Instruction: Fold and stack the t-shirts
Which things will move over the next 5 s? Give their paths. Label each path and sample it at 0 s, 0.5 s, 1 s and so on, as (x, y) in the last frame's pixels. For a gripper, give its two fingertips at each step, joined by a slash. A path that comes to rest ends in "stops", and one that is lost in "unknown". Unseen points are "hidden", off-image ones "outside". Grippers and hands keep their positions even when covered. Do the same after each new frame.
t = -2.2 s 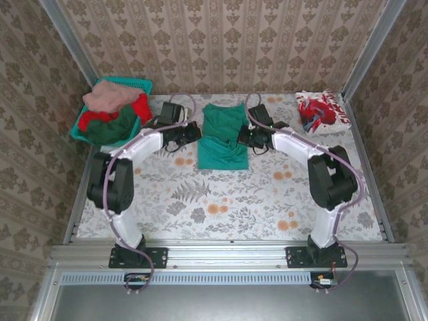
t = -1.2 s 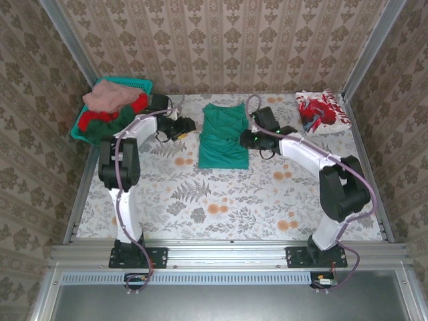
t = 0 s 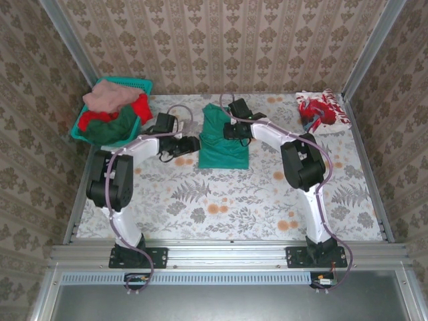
teal t-shirt: (223, 137) (223, 137) (223, 137) (218, 136) (215, 135) (215, 135) (216, 136) (218, 141) (219, 148) (217, 141) (218, 138)
robot's left gripper: (188, 151)/(199, 148) (212, 144)/(220, 144) (213, 135)/(219, 134) (198, 132)/(210, 128) (184, 152)/(197, 148) (191, 160)/(198, 157) (191, 160)/(195, 159) (197, 169)/(197, 169) (198, 168)/(198, 168) (192, 141)/(192, 141) (194, 122)/(194, 122)
robot's right gripper: (227, 134)/(232, 134) (236, 130)/(241, 131) (243, 137)/(249, 137) (233, 139)/(240, 140) (231, 143)/(238, 143) (228, 166)/(237, 166) (229, 164)/(237, 164) (240, 169)/(240, 169) (243, 161)/(243, 161) (238, 134)/(239, 134) (237, 122)/(237, 122)

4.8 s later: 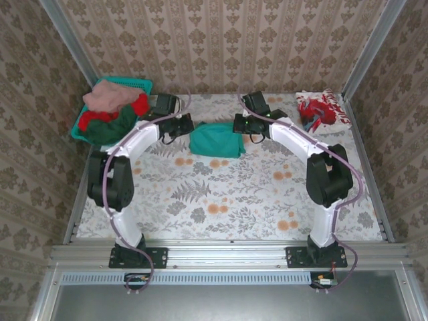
teal t-shirt: (217, 140) (220, 136) (221, 134) (220, 135) (219, 135) (219, 137) (222, 141) (222, 144) (223, 145) (243, 139) (278, 125)
robot's left gripper: (191, 128)/(191, 128) (189, 121)/(195, 118) (197, 131)/(205, 130) (198, 143)/(205, 142) (196, 131)/(207, 129) (202, 119)/(211, 117) (199, 127)/(206, 125) (186, 139)/(195, 135) (179, 140)/(190, 135) (174, 143)/(184, 139) (166, 148)/(176, 143)
robot's right gripper: (237, 126)/(237, 126) (241, 121)/(242, 121) (237, 121)/(244, 123) (229, 125)/(235, 126) (239, 127)/(247, 129) (229, 144)/(236, 146) (244, 143)/(252, 145) (237, 139)/(249, 140) (235, 143)/(242, 142) (251, 143)/(252, 143) (287, 112)/(287, 112)

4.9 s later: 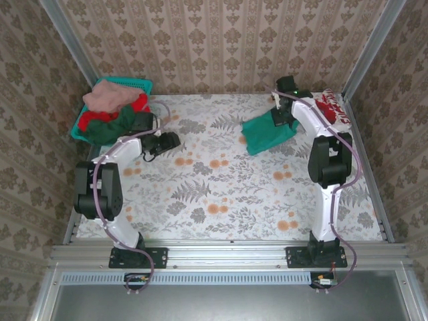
teal t-shirt: (270, 131) (310, 100) (317, 106) (325, 113) (330, 117) (330, 117) (330, 117) (325, 115) (319, 113) stops
red and white printed t-shirt: (322, 112) (322, 112) (322, 112) (322, 112) (322, 112) (322, 112) (322, 112) (317, 111) (310, 108) stops
robot's left gripper: (167, 148)/(178, 143) (161, 152)/(172, 147) (158, 152)/(169, 147) (157, 151)/(168, 145) (157, 151)/(168, 146) (156, 153)/(168, 147) (156, 153)/(168, 148) (156, 153)/(168, 148) (156, 153)/(167, 148) (155, 153)/(167, 148) (144, 146)/(165, 138)
robot's right gripper: (281, 120)/(282, 120) (318, 83)/(319, 83) (335, 95)/(336, 94) (345, 106)/(347, 105) (337, 101)/(354, 99) (306, 87)/(320, 90) (310, 100)/(321, 102) (310, 106)/(313, 106) (302, 100)/(303, 100) (296, 104)/(306, 102) (295, 98)/(318, 97)

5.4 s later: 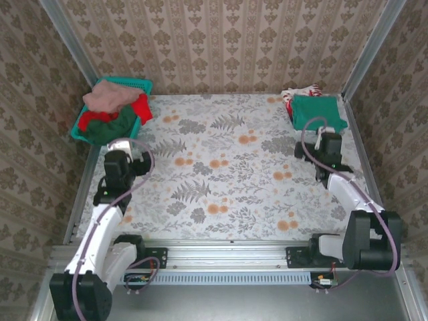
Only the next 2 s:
robot's left gripper: (121, 157)/(146, 153) (123, 170)/(147, 169) (128, 160)/(150, 159) (129, 150)/(152, 149) (129, 151)/(152, 150)
robot's right gripper: (301, 145)/(326, 149) (300, 149)/(323, 153) (297, 146)/(321, 148) (288, 146)/(312, 146) (290, 147)/(314, 146)

